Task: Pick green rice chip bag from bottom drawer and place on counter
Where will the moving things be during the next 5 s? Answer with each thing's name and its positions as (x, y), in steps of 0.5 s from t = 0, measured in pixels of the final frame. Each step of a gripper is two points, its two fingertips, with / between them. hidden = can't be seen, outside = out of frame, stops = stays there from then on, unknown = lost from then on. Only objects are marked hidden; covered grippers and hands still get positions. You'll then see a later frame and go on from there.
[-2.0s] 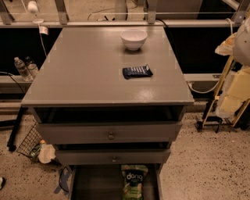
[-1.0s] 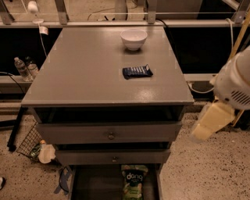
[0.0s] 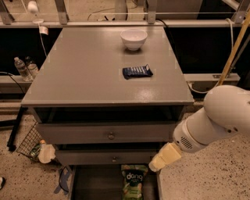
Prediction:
robot gripper with yellow fingers: (152, 168)/(175, 133) (152, 169)/(176, 136) (152, 171)/(176, 144) (149, 173)/(173, 152) (142, 174)/(166, 157) (136, 178)/(160, 164) (134, 179)/(158, 166) (130, 180)/(154, 169) (126, 182)/(151, 172) (121, 183)/(147, 174) (119, 182)/(145, 174)

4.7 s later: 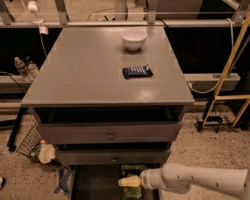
robot gripper with yellow fingers: (120, 183)/(145, 174) (118, 182)/(144, 174) (117, 182)/(143, 173) (117, 182)/(143, 174) (117, 182)/(142, 174) (117, 182)/(142, 174) (117, 182)/(143, 174) (119, 182)/(143, 174) (121, 182)/(144, 175) (122, 185)/(143, 177) (124, 187)/(142, 178)

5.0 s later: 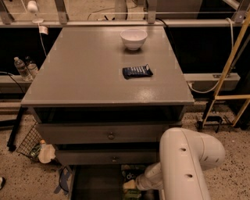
green rice chip bag: (134, 183) (134, 182) (135, 182) (138, 180) (141, 180) (144, 179) (146, 179) (150, 180) (155, 183) (161, 186) (168, 187)
robot gripper with yellow fingers: (124, 187)/(142, 178) (127, 186)/(142, 179) (130, 185)/(141, 179) (133, 183)/(143, 177) (137, 182)/(147, 176) (139, 182)/(149, 175) (142, 182)/(151, 175) (145, 182)/(155, 176) (150, 185)/(160, 178) (157, 188)/(167, 182) (162, 190)/(173, 183)

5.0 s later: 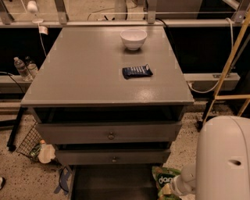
green rice chip bag: (168, 187) (169, 184) (171, 182) (175, 180) (183, 177) (191, 173) (199, 165) (204, 160) (206, 154) (209, 145) (214, 131)
robot gripper with yellow fingers: (162, 190)/(173, 183) (164, 187)/(175, 180) (165, 185)/(177, 179) (168, 184)/(180, 177) (175, 181)/(188, 176) (183, 177)/(196, 174) (190, 170)/(206, 167) (195, 165)/(212, 162) (196, 159)/(214, 156) (198, 149)/(217, 147) (203, 136)/(223, 133)

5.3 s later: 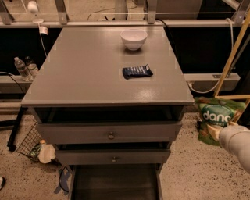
green rice chip bag: (218, 121) (225, 106) (228, 100) (229, 91) (226, 76) (214, 66) (201, 55) (187, 58) (177, 60) (177, 57) (177, 55)
robot gripper with yellow fingers: (207, 126)/(228, 123) (214, 112)/(236, 109) (218, 106)/(241, 103) (217, 97)/(242, 93) (214, 84)/(239, 79) (202, 76)/(227, 68) (190, 67)/(214, 57) (178, 69)/(201, 58) (170, 71)/(192, 60) (171, 69)/(192, 55) (171, 67)/(193, 53)

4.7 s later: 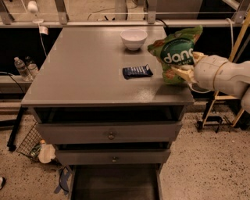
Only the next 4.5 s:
green rice chip bag: (177, 56) (177, 55) (173, 52) (167, 49) (156, 49) (153, 54) (152, 53) (152, 52) (155, 56) (157, 58)
robot gripper with yellow fingers: (171, 68)/(193, 54) (172, 67)/(193, 53) (169, 65)/(191, 50) (163, 63)/(184, 46) (154, 62)/(174, 44) (151, 66)/(171, 48) (150, 65)/(170, 47) (150, 67)/(169, 44) (149, 75)/(166, 40) (148, 80)/(165, 36)

